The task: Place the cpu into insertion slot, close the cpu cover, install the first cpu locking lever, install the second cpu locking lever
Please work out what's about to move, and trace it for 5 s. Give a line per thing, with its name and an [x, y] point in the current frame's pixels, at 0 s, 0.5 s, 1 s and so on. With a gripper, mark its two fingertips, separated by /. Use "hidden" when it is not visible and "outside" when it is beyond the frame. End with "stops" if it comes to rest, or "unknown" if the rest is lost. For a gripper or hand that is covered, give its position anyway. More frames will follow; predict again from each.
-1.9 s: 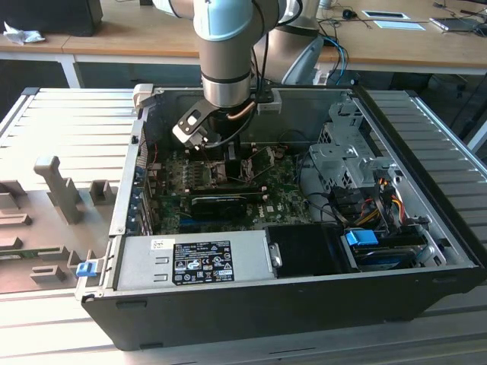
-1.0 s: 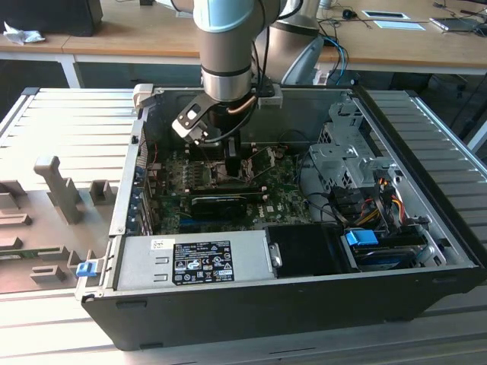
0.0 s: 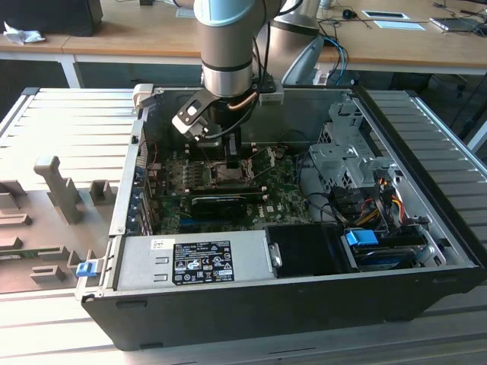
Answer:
gripper: [233, 168]/[233, 168] [233, 167]/[233, 166] [234, 165]/[234, 165] [236, 166]/[236, 165] [236, 165]/[236, 165] [236, 165]/[236, 164] [236, 163]/[236, 162] [236, 160]/[236, 159] [236, 158]/[236, 158] [239, 157]/[239, 157] [240, 154]/[240, 153]

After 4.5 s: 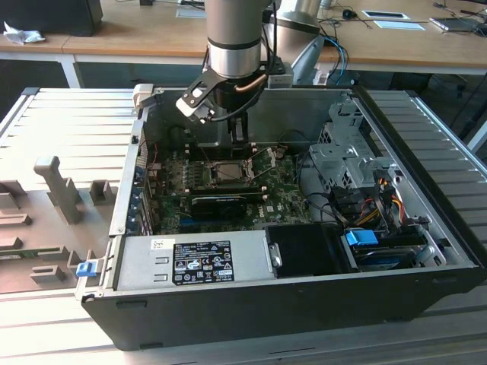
gripper: [239, 157]/[239, 157] [240, 154]/[240, 153] [240, 151]/[240, 151] [240, 150]/[240, 149] [241, 148]/[241, 148] [243, 146]/[243, 146] [246, 144]/[246, 144] [247, 142]/[247, 142] [253, 141]/[253, 140] [261, 141]/[261, 141] [263, 145]/[263, 144]

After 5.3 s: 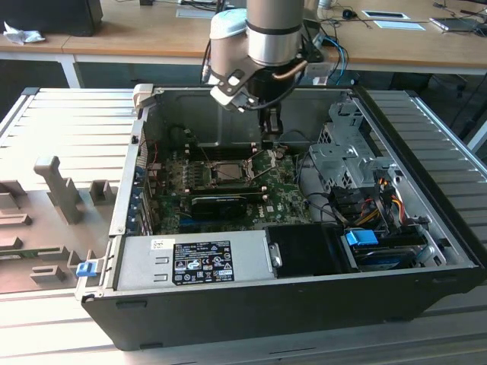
gripper: [265, 149]/[265, 149] [280, 154]/[280, 154] [281, 155]/[281, 155] [284, 158]/[284, 158] [280, 160]/[280, 159] [279, 159]/[279, 159] [277, 159]/[277, 159] [275, 159]/[275, 159] stops

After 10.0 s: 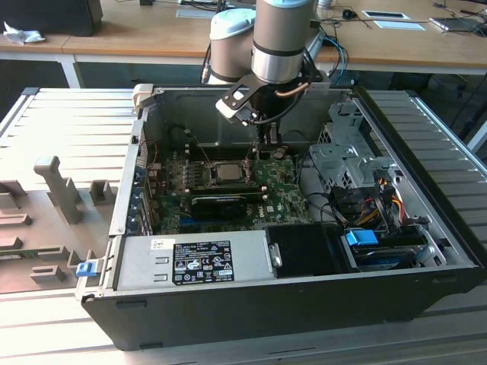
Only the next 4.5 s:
metal cpu cover: [251, 158] [250, 158] [248, 157] [242, 162] [235, 167] [230, 171] stops
gripper: [263, 159]/[263, 159] [260, 160]/[260, 159] [257, 160]/[257, 159] [253, 160]/[253, 160] [250, 160]/[250, 160] [244, 160]/[244, 160] [236, 161]/[236, 161] [232, 161]/[232, 161] [231, 160]/[231, 160] [231, 157]/[231, 157]

